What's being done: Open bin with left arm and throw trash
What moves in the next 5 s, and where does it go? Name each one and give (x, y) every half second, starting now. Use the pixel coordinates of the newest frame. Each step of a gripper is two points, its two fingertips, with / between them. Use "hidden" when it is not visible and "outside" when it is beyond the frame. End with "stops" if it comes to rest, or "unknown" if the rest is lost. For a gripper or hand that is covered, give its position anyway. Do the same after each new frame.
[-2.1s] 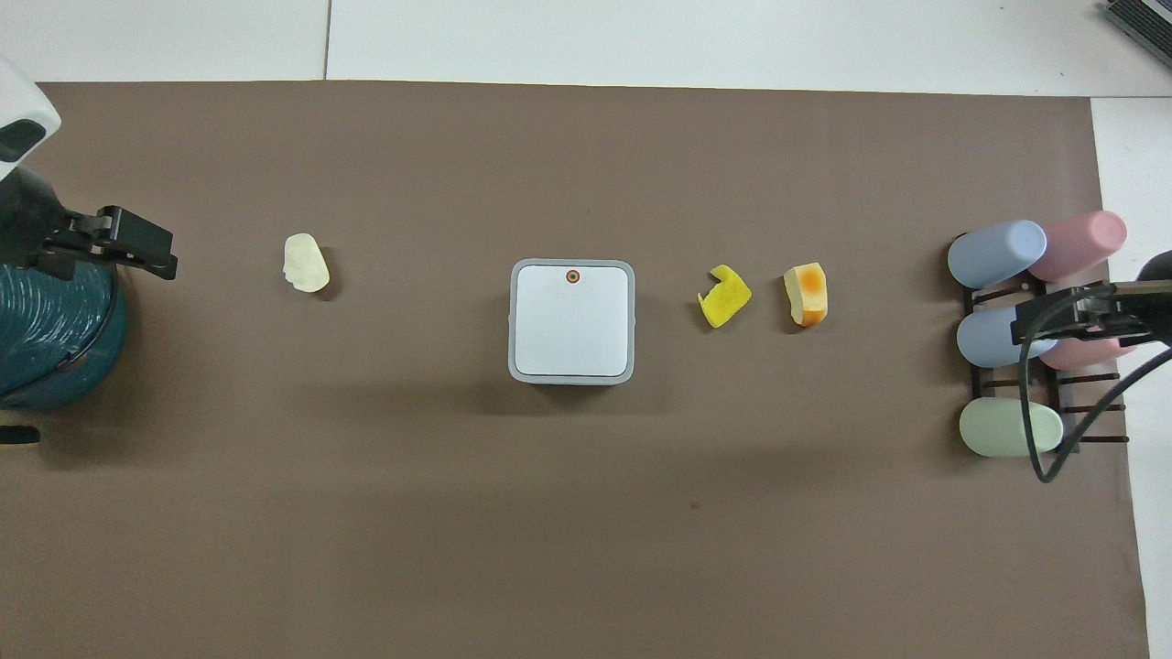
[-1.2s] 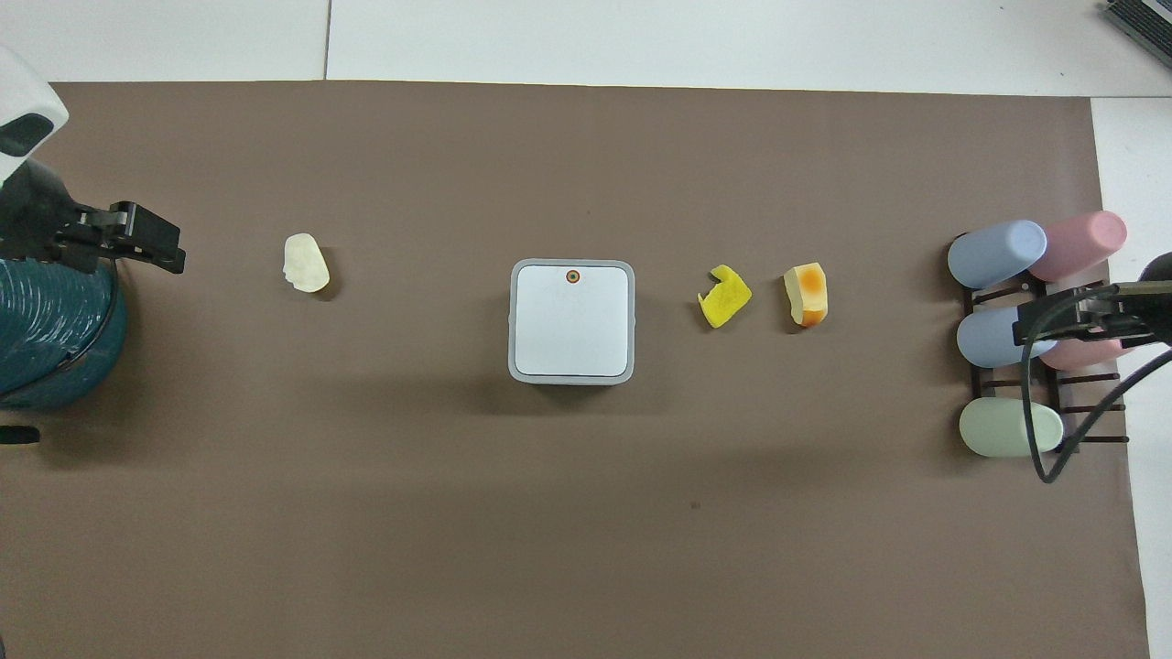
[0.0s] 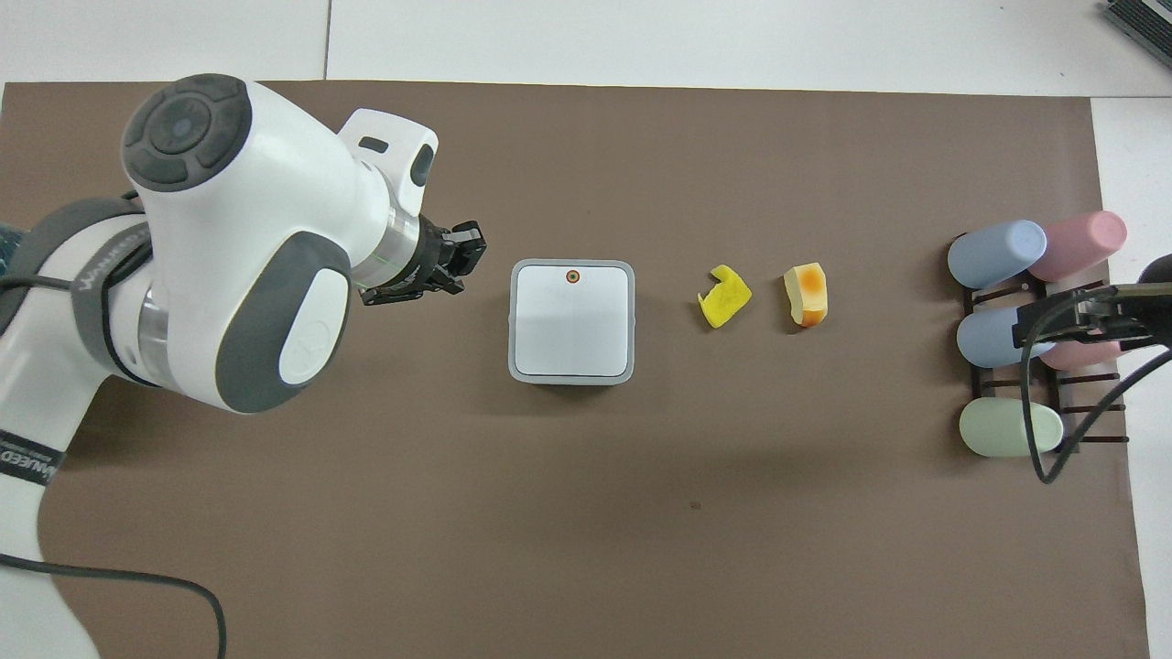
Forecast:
white bin lid: (571, 320) (571, 320) (571, 320) (571, 320) (571, 322) (571, 364) stops
bread piece with orange crust: (806, 293) (806, 293) (806, 293) (806, 293) (806, 293) (807, 289) (791, 268) (700, 249) (623, 269) (599, 286) (593, 297)
robot's left gripper: (454, 278)/(453, 278) (536, 274)/(536, 274) (575, 291)/(575, 291) (583, 294)/(582, 294) (546, 288)/(545, 288) (366, 255)/(364, 255) (225, 254)/(224, 255) (149, 260)/(148, 260) (128, 273)/(90, 274) (156, 258)/(54, 258) (161, 262)/(59, 261)
robot's right gripper: (1120, 338)/(1021, 336) (1092, 310)/(998, 312) (953, 265)/(875, 274) (879, 258)/(811, 269) (846, 287)/(784, 300) (825, 297)/(794, 305) (807, 277)/(802, 278) (701, 257)/(696, 258) (615, 280)/(610, 280) (587, 302)/(576, 303) (604, 306)/(551, 310)

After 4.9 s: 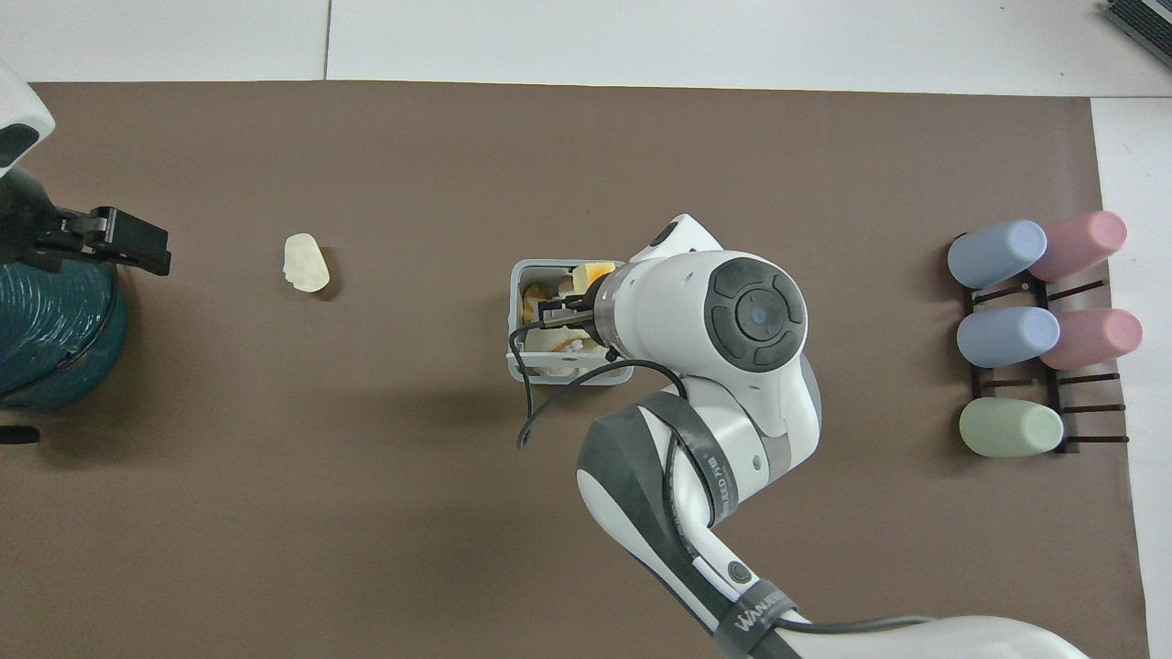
bread piece with orange crust: (593, 297) (592, 298) (575, 320) stops
yellow sponge scrap: hidden hidden hidden hidden (723, 297) (723, 297) (723, 297) (723, 297) (727, 293) (738, 283) (767, 256)
robot's left gripper: (156, 261)/(53, 260) (171, 269)/(72, 267) (171, 272)/(71, 270) (170, 272)/(71, 269) (208, 241)/(117, 239) (285, 227)/(213, 226) (331, 279)/(269, 279) (340, 285)/(294, 286) (342, 266)/(285, 266) (346, 265)/(286, 266) (328, 263)/(309, 263)
robot's right gripper: (601, 306)/(553, 310) (604, 309)/(544, 313) (610, 309)/(538, 313) (629, 282)/(553, 283) (773, 283)/(697, 282) (786, 277)/(721, 285) (754, 279)/(697, 299) (746, 287)/(694, 313) (753, 286)/(704, 313) (728, 294)/(718, 299) (764, 265)/(759, 266)

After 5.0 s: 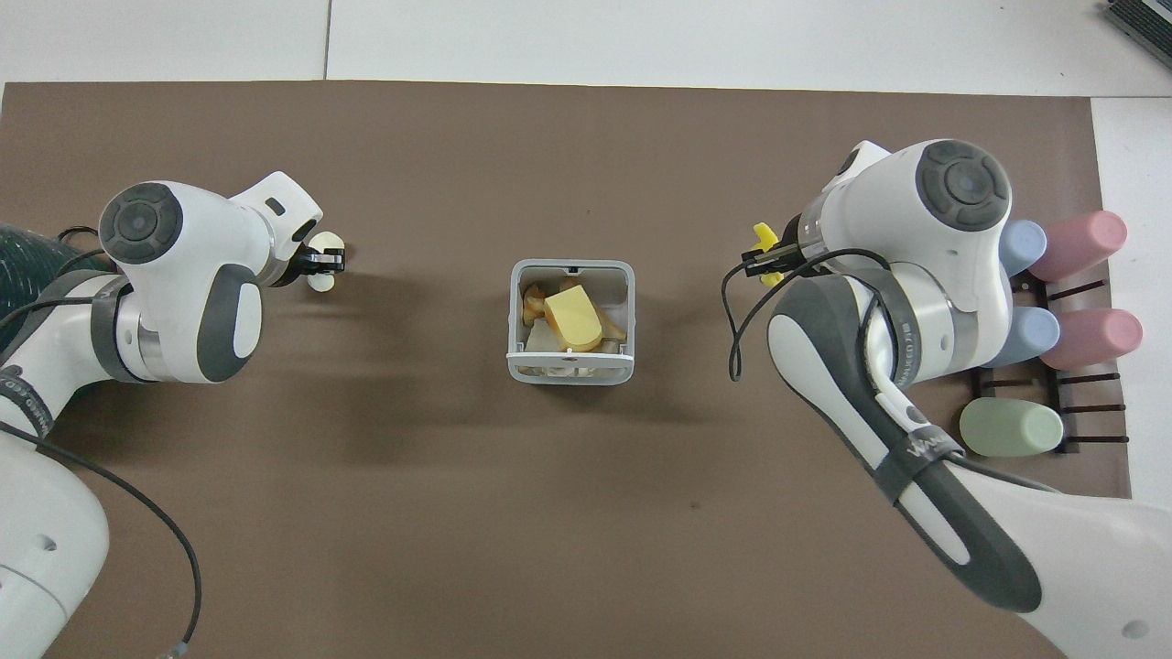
yellow sponge scrap: (769, 254) (805, 245) (829, 233) (812, 235) (788, 245) (729, 256) (641, 279) (577, 320) (566, 317) (556, 320) (533, 314)
off-white food scrap: (322, 260) (320, 254) (344, 226) (483, 254) (570, 298) (610, 318) (610, 318) hidden hidden hidden (610, 318)
robot's left gripper: (326, 263)/(311, 263) (315, 243)/(306, 243) (423, 237)/(415, 239) (559, 290)/(547, 293) (587, 300)/(528, 314) (515, 276)/(441, 295) (249, 239)/(168, 254) (187, 274)/(97, 282) (194, 281)/(98, 288) (238, 259)/(149, 263) (216, 262)/(125, 269)
robot's right gripper: (770, 263)/(764, 264) (817, 251)/(811, 252) (825, 242)/(818, 243) (778, 258)/(772, 259) (776, 261)/(769, 261) (731, 271)/(724, 271) (603, 289)/(597, 289) (574, 313)/(568, 312) (575, 320)/(551, 318) (596, 321)/(533, 315) (656, 276)/(580, 265)

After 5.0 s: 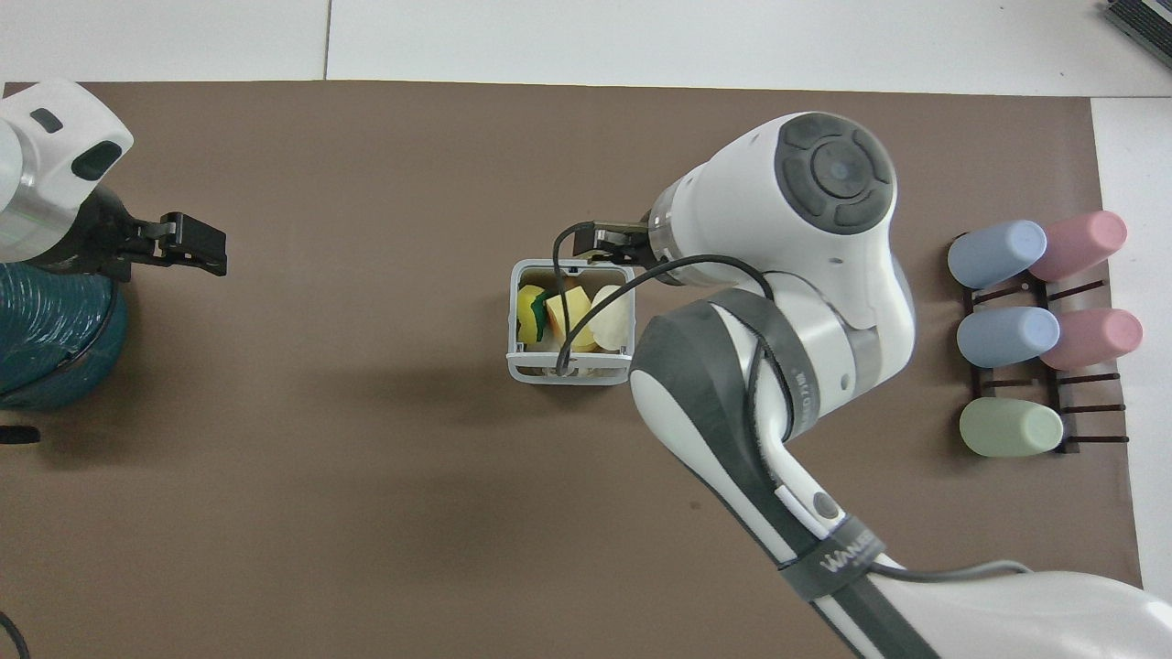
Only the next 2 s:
robot's right gripper: (669, 269)/(593, 257) (883, 203)/(799, 197) (1050, 235)/(953, 233) (1143, 300)/(1042, 304) (1118, 317)/(1020, 323)

